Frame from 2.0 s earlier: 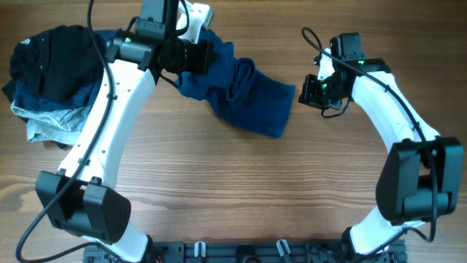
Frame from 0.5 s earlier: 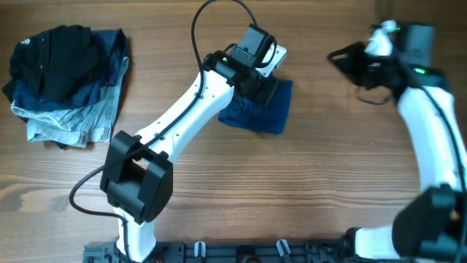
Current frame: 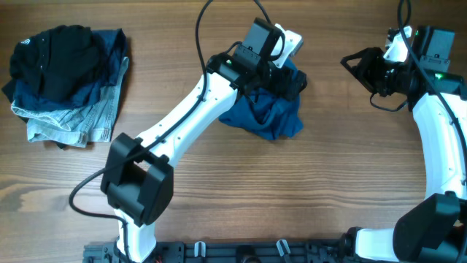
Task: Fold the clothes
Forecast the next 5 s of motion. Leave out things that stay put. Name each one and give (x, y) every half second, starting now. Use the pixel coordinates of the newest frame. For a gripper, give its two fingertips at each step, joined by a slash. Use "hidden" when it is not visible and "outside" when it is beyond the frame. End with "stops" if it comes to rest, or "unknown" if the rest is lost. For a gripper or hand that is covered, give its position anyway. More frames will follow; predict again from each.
blue polo shirt: (262, 101) (260, 99) (263, 95) (267, 94) (267, 94) (268, 94) (271, 96) (272, 96) (272, 96) (273, 96) (269, 88)
robot's left gripper: (276, 67)/(305, 84) (186, 22)/(224, 25) (172, 30)/(210, 30) (154, 34)/(194, 32) (140, 36)/(180, 31) (140, 37)/(180, 33) (140, 39)/(180, 34) (149, 42)/(188, 40) (263, 88)/(294, 101) (265, 121)/(293, 133) (228, 105)/(260, 107)
robot's right gripper: (342, 62)/(350, 69) (287, 81)/(301, 84) (298, 74)/(299, 74) (293, 82)/(323, 77) (262, 113)/(279, 101) (284, 116)/(284, 116) (302, 131)/(305, 132) (313, 104)/(337, 112) (344, 81)/(368, 99) stops

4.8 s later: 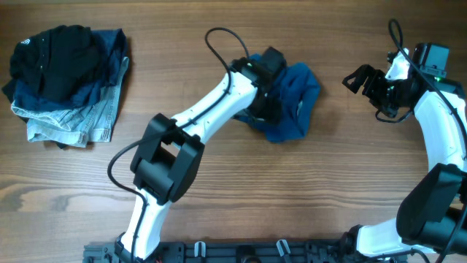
blue polo shirt: (274, 96) (263, 75) (255, 75) (254, 74) (253, 74) (251, 67) (210, 48) (144, 25) (79, 2) (66, 18) (53, 33)
robot's left gripper: (243, 115)/(273, 120) (210, 84)/(241, 82) (193, 79)/(225, 77) (258, 86)/(277, 113) (257, 85)/(272, 113) (263, 83)/(264, 84) (243, 59)/(243, 61) (194, 24)/(194, 26) outside (41, 13)/(43, 16) (33, 48)/(36, 51)

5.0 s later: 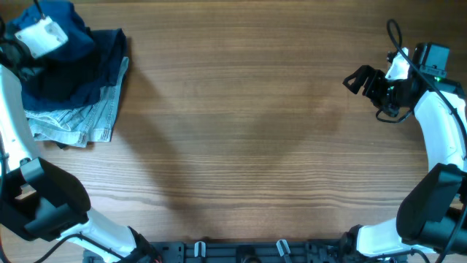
blue polo shirt: (53, 33) (61, 69) stops
robot's left gripper: (33, 48)/(36, 51) (37, 63)/(62, 95) (31, 14)/(75, 51) (92, 24)/(129, 17) (101, 43)/(132, 26) (89, 31)/(130, 16) (102, 100)/(140, 92) (112, 130)/(148, 126) (107, 133)/(145, 130) (118, 142)/(152, 137) (118, 142)/(152, 137)
robot's right gripper: (345, 82)/(370, 99) (345, 84)/(370, 100) (360, 68)/(390, 82) (404, 13)/(447, 24) stops

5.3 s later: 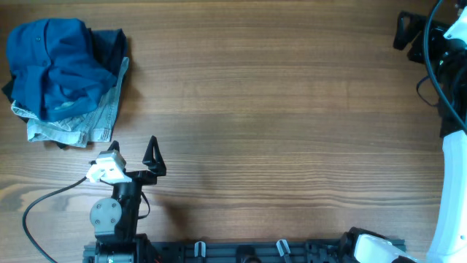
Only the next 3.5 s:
robot's right gripper: (402, 14)/(444, 26) (336, 97)/(376, 96) (330, 122)/(367, 116) (324, 131)/(360, 127) (323, 137)/(358, 133) stops

